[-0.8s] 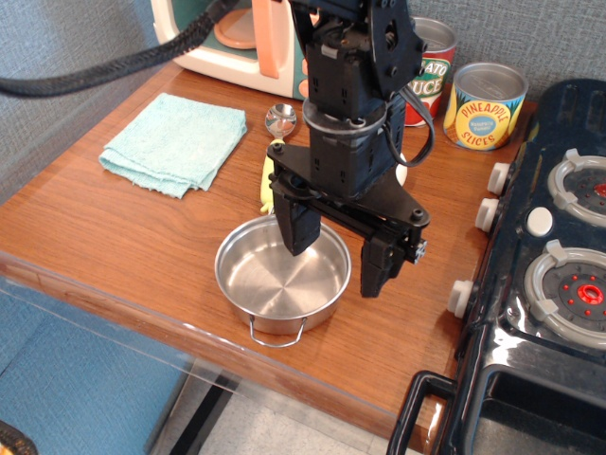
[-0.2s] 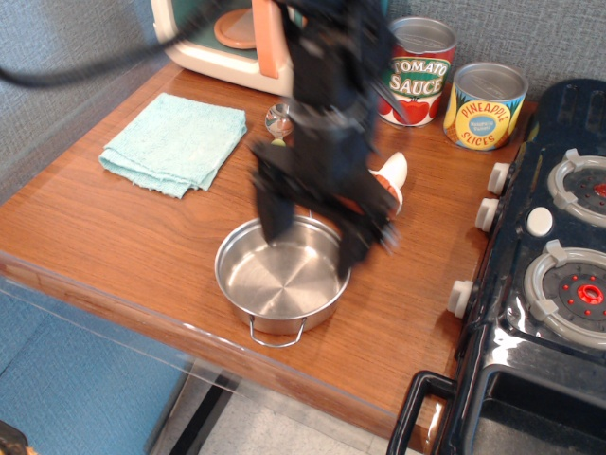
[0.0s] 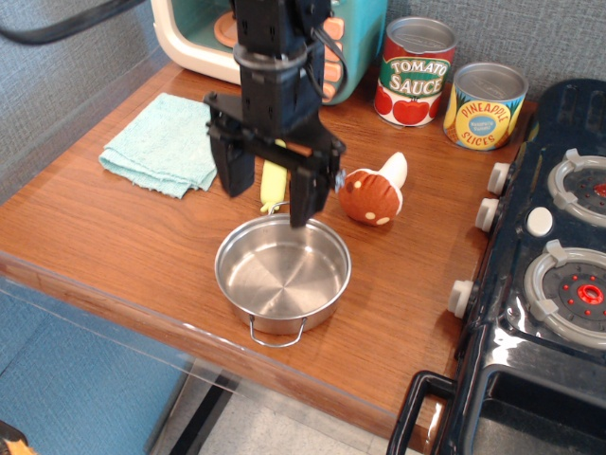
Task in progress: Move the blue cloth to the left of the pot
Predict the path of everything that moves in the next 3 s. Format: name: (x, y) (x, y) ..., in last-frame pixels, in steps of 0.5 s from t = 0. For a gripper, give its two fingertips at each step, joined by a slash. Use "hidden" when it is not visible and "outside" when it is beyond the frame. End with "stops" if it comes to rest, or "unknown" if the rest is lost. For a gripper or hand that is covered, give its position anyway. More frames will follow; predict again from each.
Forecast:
light blue folded cloth: (174, 144) (174, 144) (174, 144) (174, 144) (163, 164) (149, 190) (131, 218)
black robot gripper: (237, 193)/(301, 225) (170, 116)/(223, 142) (160, 98)/(204, 123) (163, 120)/(201, 145) (153, 145)/(190, 173) (139, 167)/(175, 198) (122, 193)/(158, 227)

